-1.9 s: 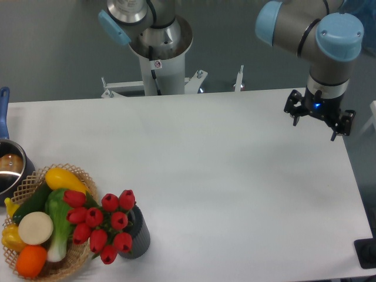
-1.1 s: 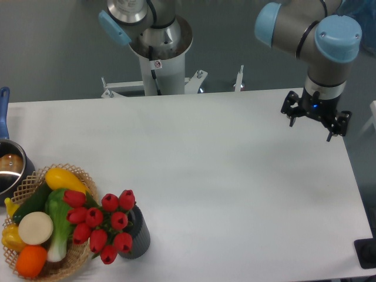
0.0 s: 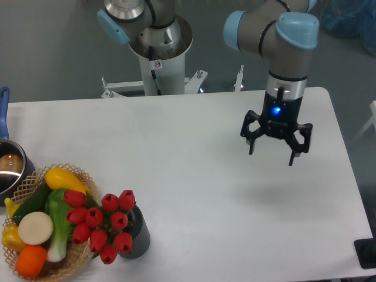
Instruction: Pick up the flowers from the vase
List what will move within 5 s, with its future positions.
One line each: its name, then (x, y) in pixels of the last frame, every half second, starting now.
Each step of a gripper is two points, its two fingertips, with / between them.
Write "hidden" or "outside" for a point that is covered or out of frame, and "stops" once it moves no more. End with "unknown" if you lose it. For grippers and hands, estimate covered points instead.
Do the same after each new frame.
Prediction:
red tulip bouquet: (102, 225) (102, 225) (102, 225) (102, 225) (102, 225) (102, 225) (102, 225) (102, 225) (102, 225) (100, 220) (99, 215)
gripper: (287, 164)/(251, 154) (270, 173)/(234, 160) (241, 190)/(206, 170) (208, 205)/(177, 181) (174, 216)/(147, 189) (155, 215)/(130, 186) (142, 220)/(118, 190) (133, 223)/(109, 192) (131, 231)/(105, 200) (116, 221)/(112, 216) (113, 216)/(113, 216)

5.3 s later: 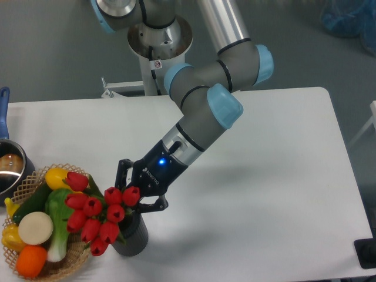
red tulip bouquet: (100, 212) (103, 212) (105, 210) (107, 204) (112, 193) (120, 179) (139, 168) (173, 157) (226, 166) (251, 170) (276, 173)
gripper: (115, 212)/(115, 212) (116, 213)/(116, 213) (119, 210)/(119, 210) (116, 206)/(116, 206) (119, 196)/(119, 196) (127, 186)/(127, 186) (134, 180)/(134, 180) (174, 170)/(174, 170) (234, 173)/(233, 173) (282, 166)/(282, 166) (309, 165)/(309, 165)

